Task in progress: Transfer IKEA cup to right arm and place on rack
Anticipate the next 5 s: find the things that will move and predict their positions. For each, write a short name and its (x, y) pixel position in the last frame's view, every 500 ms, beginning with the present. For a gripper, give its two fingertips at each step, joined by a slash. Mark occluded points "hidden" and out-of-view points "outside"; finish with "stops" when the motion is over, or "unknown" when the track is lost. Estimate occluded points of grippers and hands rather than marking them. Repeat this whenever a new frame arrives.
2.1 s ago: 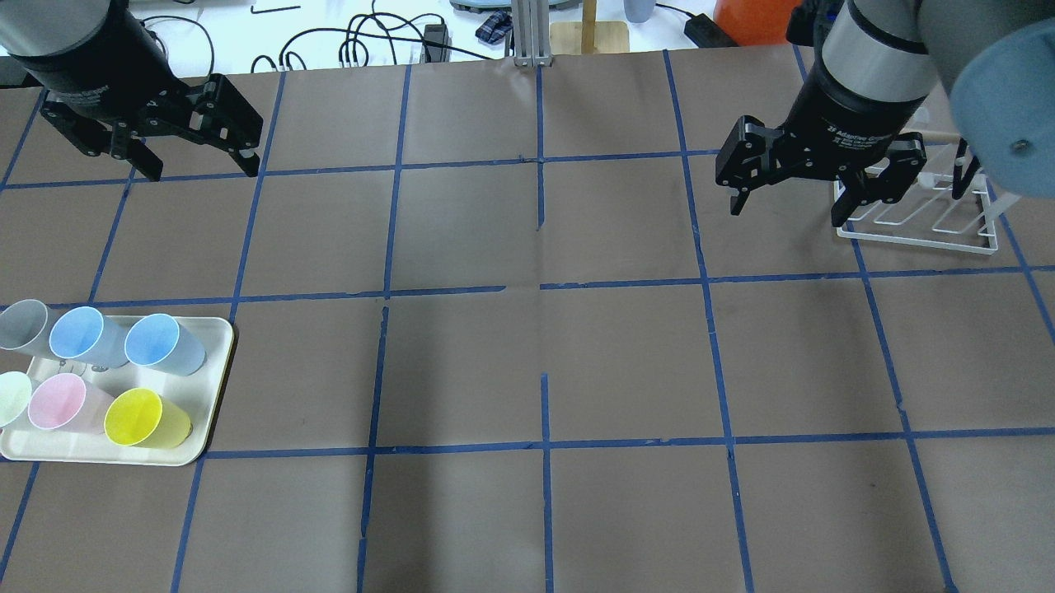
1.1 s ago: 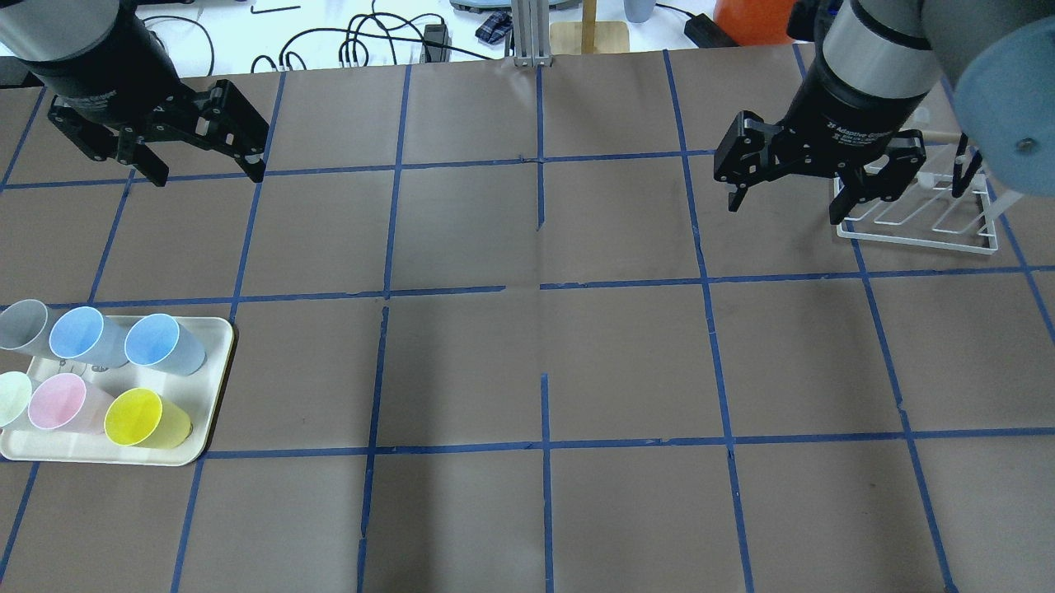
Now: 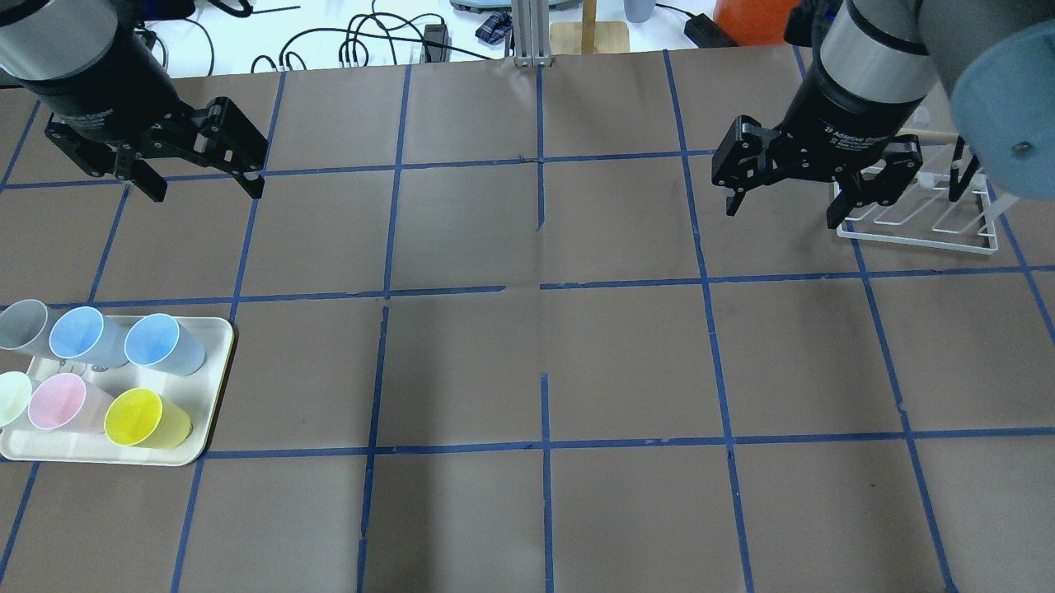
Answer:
robot's left gripper: (167, 194)/(256, 191) (160, 205)/(249, 202) (54, 243)/(147, 226) outside/(61, 312) (2, 413)/(70, 399) (40, 438)/(103, 428) (56, 439)/(117, 424) (65, 451)/(126, 425) (76, 458)/(135, 430) (81, 457)/(139, 430) (90, 458)/(145, 433)

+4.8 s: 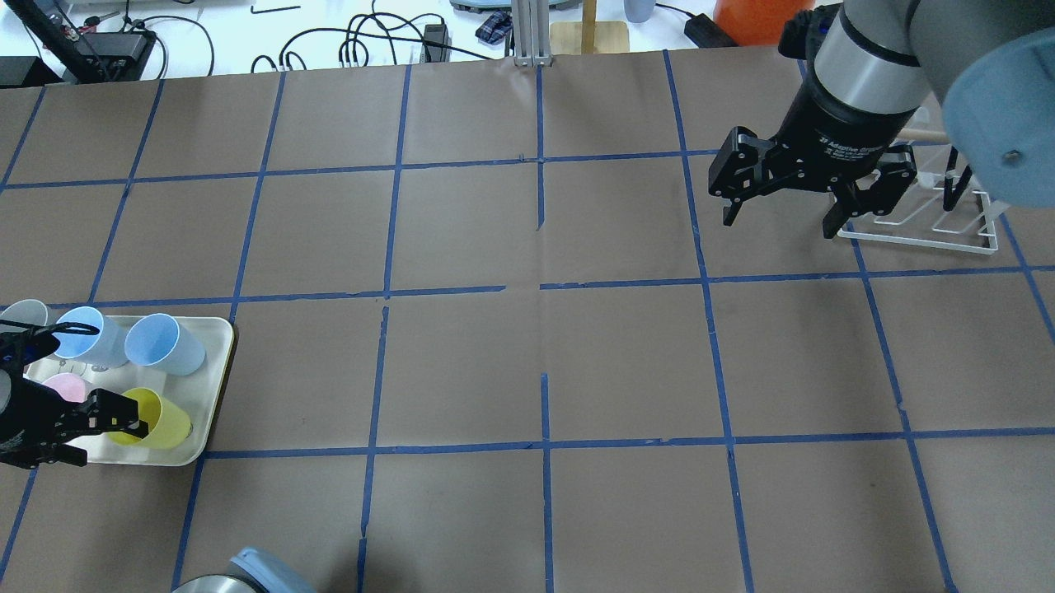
yellow plastic cup: (147, 418) (147, 418) (145, 433) (138, 425) (138, 411) (173, 334) (234, 224) (250, 104) (333, 15) (423, 0) (434, 10)
robot's left gripper: (87, 458)/(143, 432) (100, 456)/(142, 437) (124, 447)/(128, 445) (116, 439)/(120, 437) (114, 429)/(117, 428) (143, 363)/(146, 361) (231, 245)/(232, 243) (247, 134)/(247, 131) (326, 21)/(326, 17) (420, 4)/outside (430, 29)/(430, 24)
robot's right gripper: (732, 218)/(822, 230) (731, 218)/(821, 230) (723, 218)/(812, 232) (722, 219)/(811, 233) (706, 215)/(792, 235) (669, 192)/(740, 241) (601, 117)/(642, 211) (573, 54)/(584, 163) (558, 32)/(559, 137) (537, 26)/(537, 128) outside/(531, 92)

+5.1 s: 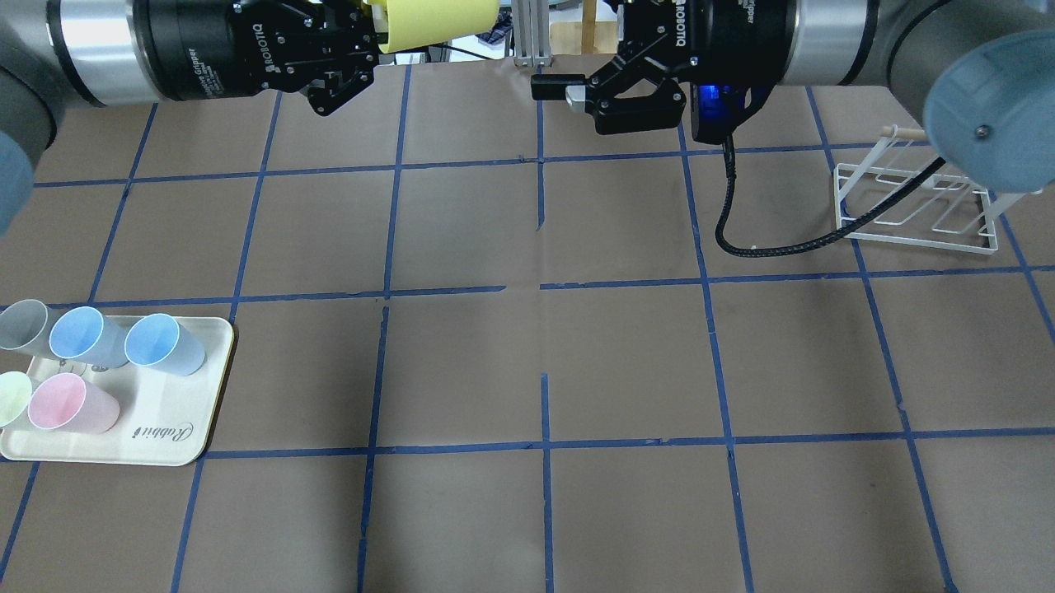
yellow plastic cup: (435, 12) (431, 29) (433, 31) (435, 31) (435, 33) (437, 34) (435, 32) (437, 27) (463, 13) (501, 6) (537, 19)
robot's left gripper: (429, 35)/(429, 30) (424, 59)/(424, 55) (427, 62)/(427, 57) (430, 60)/(430, 56) (430, 62)/(430, 58) (431, 66)/(431, 62) (431, 67)/(431, 61) (422, 93)/(426, 29) (413, 104)/(417, 16) (412, 102)/(415, 12) (391, 120)/(404, 38)
robot's right gripper: outside/(531, 84) outside/(529, 52) outside/(519, 53) outside/(500, 52) outside/(471, 63) outside/(458, 67) outside/(448, 61) outside/(451, 54) outside/(483, 35) outside/(521, 18) outside/(553, 35)

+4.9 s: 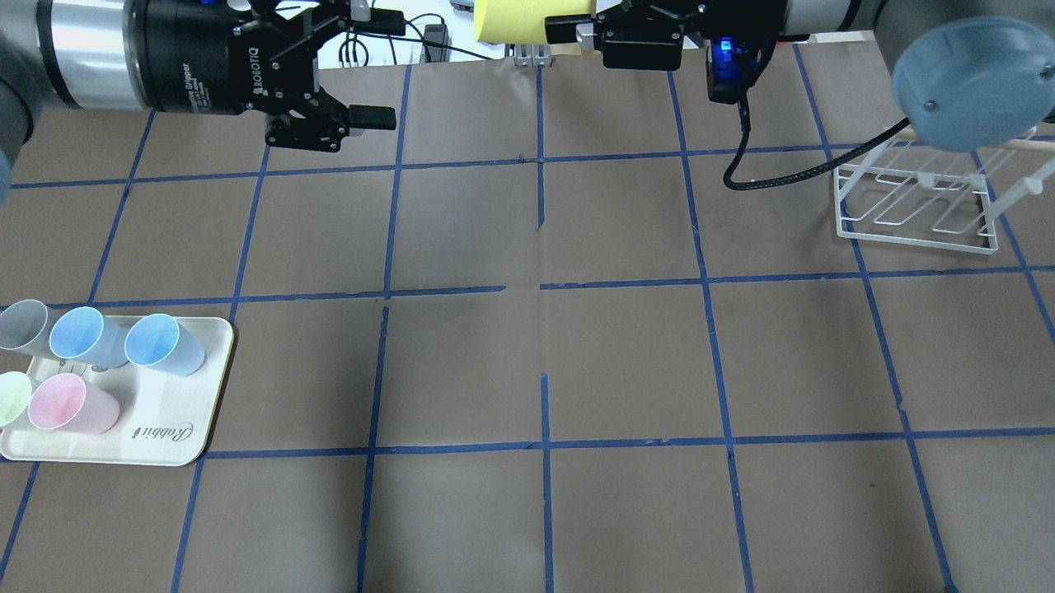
yellow plastic cup: (529, 8) (580, 78) (639, 146) (725, 186) (812, 181) (885, 160) (932, 144) (941, 147) (947, 149) (941, 155) (935, 158)
robot's left gripper: (396, 114)/(406, 30) (347, 133)/(388, 76) (333, 130)/(407, 111) (261, 165)/(344, 156) (166, 212)/(255, 199) (215, 213)/(299, 208) stops
robot's right gripper: outside/(547, 30) (589, 40)/(592, 98) (642, 110)/(666, 168) (713, 154)/(756, 197) (792, 157)/(844, 189) (887, 138)/(943, 164) (911, 113)/(964, 137) (922, 116)/(975, 138) (932, 122)/(983, 144) (925, 128)/(975, 151) (920, 132)/(969, 153)

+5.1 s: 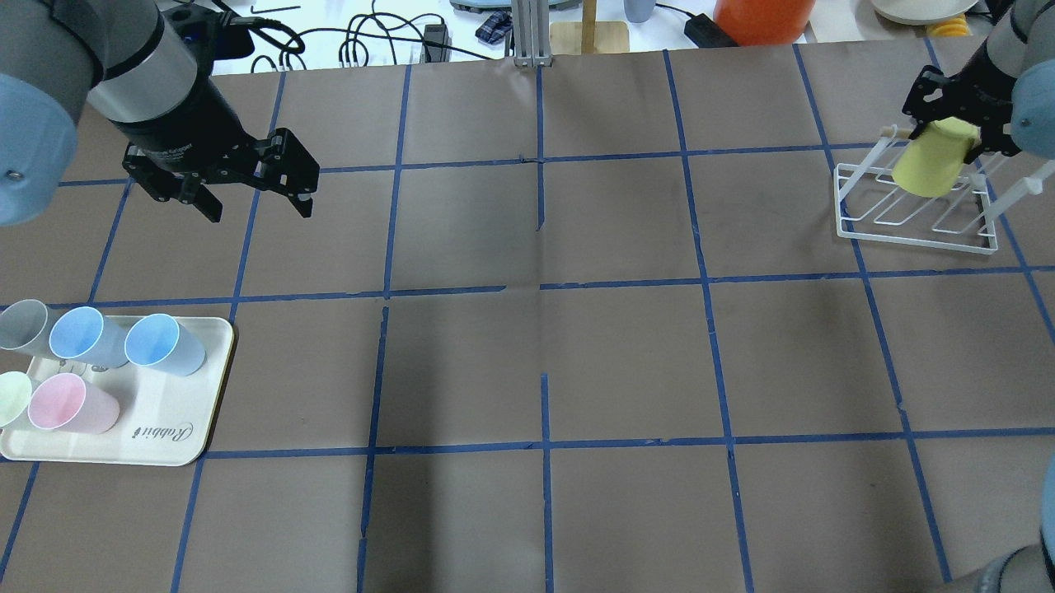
yellow plastic cup: (935, 158) (928, 161) (918, 176) (914, 182) (910, 187) stops
robot's left gripper: (222, 215)/(305, 209) (222, 215)/(305, 210) (222, 215)/(305, 210) (222, 215)/(305, 210) (221, 214)/(304, 208) (221, 213)/(304, 207) (221, 213)/(304, 207) (220, 212)/(303, 206) (204, 208)/(287, 200) stops
robot's right gripper: (920, 131)/(969, 153) (914, 135)/(962, 157) (904, 150)/(951, 171) (901, 155)/(947, 177) (896, 161)/(942, 182) (896, 162)/(943, 183) (897, 148)/(962, 176) (912, 140)/(981, 169) (912, 134)/(990, 164) (846, 153)/(933, 177) (778, 174)/(873, 192)

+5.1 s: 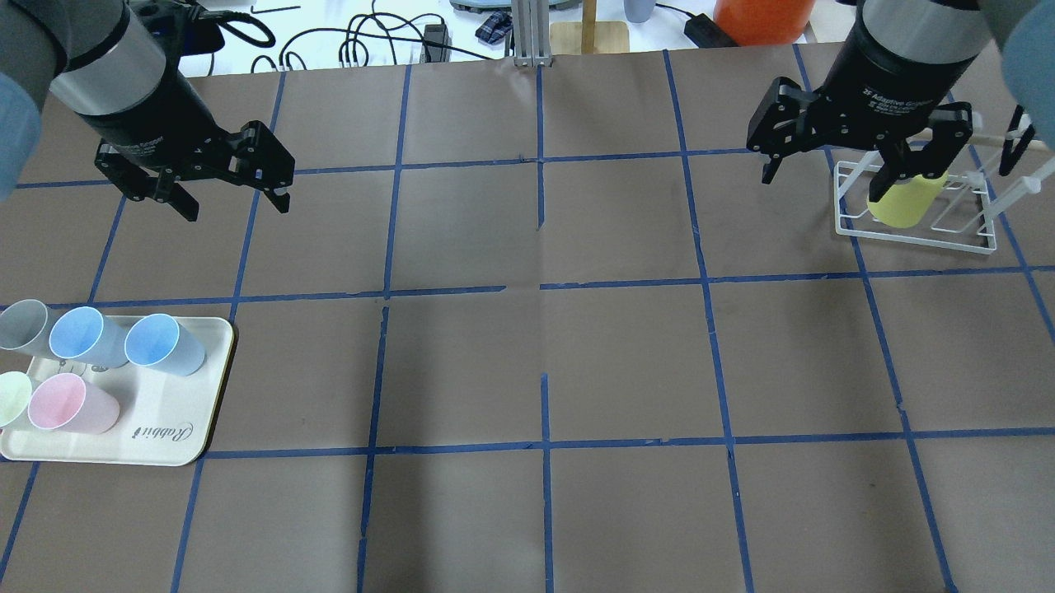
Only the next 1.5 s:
robot's right gripper: (772, 176)/(869, 193) (744, 226)/(841, 236) (745, 229)/(839, 231) (763, 218)/(858, 218)

